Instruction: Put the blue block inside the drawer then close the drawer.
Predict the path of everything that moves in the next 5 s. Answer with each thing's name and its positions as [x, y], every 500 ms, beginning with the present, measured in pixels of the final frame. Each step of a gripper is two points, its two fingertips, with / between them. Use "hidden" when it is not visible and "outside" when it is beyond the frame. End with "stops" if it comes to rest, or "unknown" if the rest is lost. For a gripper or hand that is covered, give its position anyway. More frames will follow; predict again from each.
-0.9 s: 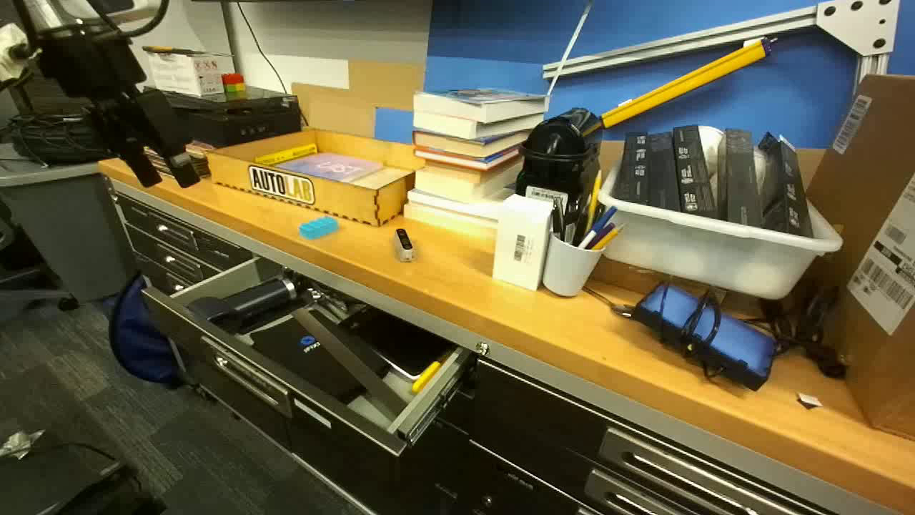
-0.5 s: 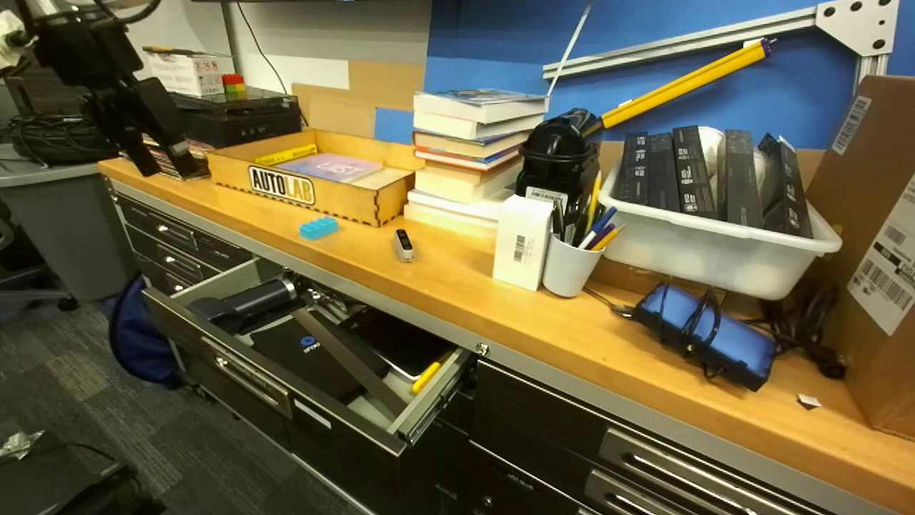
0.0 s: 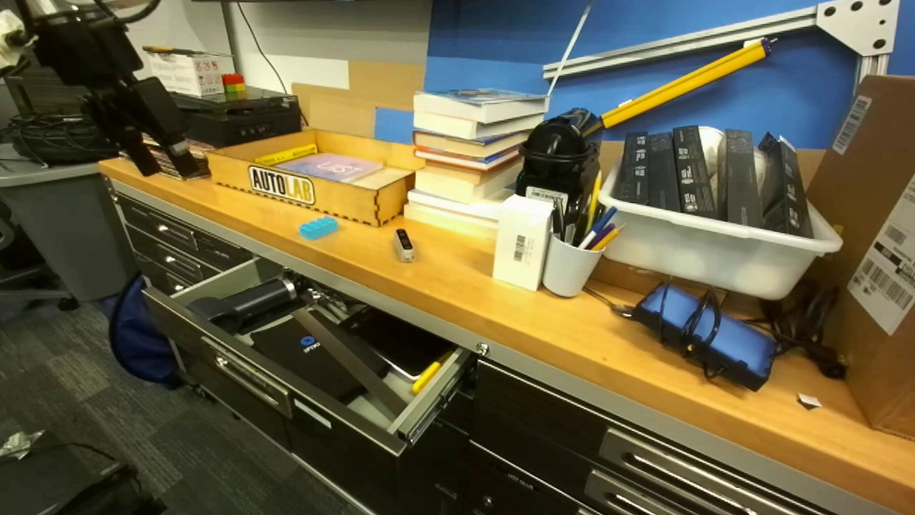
blue block: [319, 227] [319, 227] [319, 227] [319, 227] [319, 227] [319, 227] [320, 230] [295, 265] [269, 310] [294, 337] [296, 339]
gripper: [192, 171]/[157, 173] [193, 173]/[157, 174] [235, 187]/[200, 184] [305, 190]/[270, 184] [326, 208]/[291, 200] [331, 230]/[298, 221] [329, 238]/[316, 233] [300, 258]/[288, 254] [268, 323]/[264, 314] [283, 330]/[281, 313] [242, 345]/[237, 317]

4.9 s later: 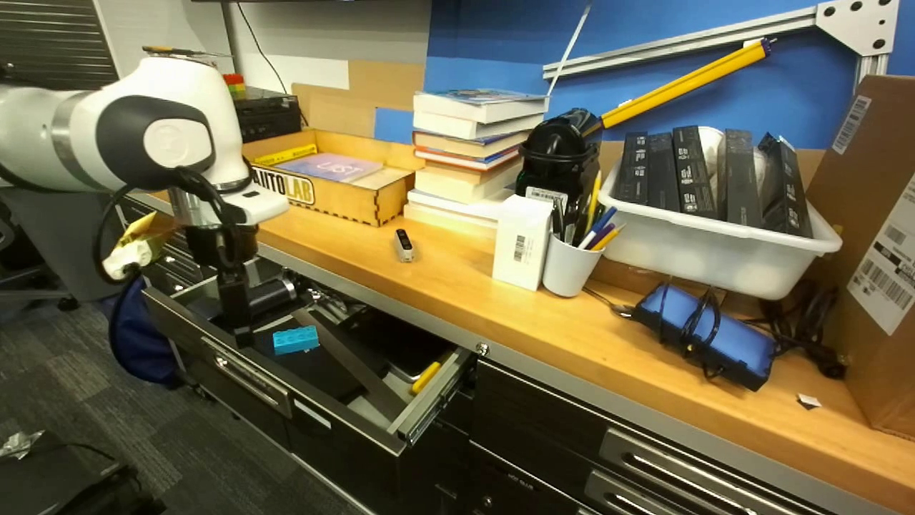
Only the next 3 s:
blue block: [296, 339] [296, 339] [297, 338] [327, 317] [349, 303] hidden hidden
black drawer with metal handle: [309, 358] [309, 358] [311, 356] [339, 345] [359, 337] [366, 331] [367, 328]
gripper: [250, 343]/[246, 315] [214, 353]/[198, 324] [216, 403]/[199, 372] [253, 388]/[250, 355] [292, 379]/[286, 350] [330, 367]/[320, 346] [335, 362]/[334, 345]

